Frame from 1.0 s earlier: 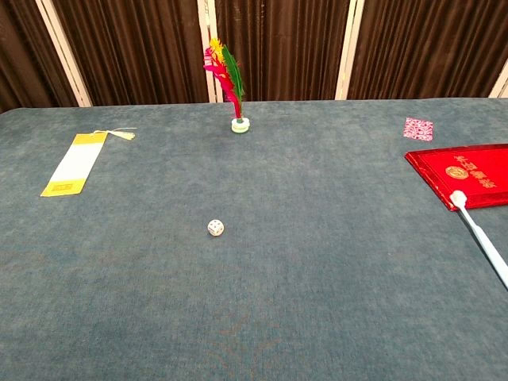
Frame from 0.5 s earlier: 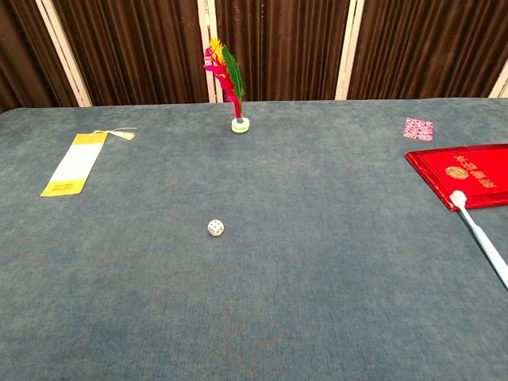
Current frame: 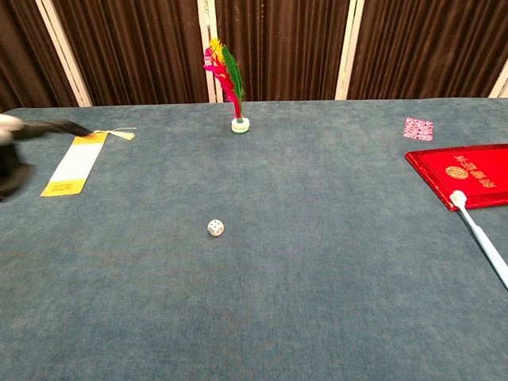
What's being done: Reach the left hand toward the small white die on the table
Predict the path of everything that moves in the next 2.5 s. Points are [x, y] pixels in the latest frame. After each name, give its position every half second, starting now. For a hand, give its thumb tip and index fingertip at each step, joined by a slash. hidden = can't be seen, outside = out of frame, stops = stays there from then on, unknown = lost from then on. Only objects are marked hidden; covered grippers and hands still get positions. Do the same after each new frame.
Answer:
five-fingered robot hand: [30, 167]/[92, 134] [140, 212]/[190, 192] [168, 233]/[213, 215] [174, 241]/[215, 224] [144, 216]/[184, 199] [113, 152]/[157, 127]

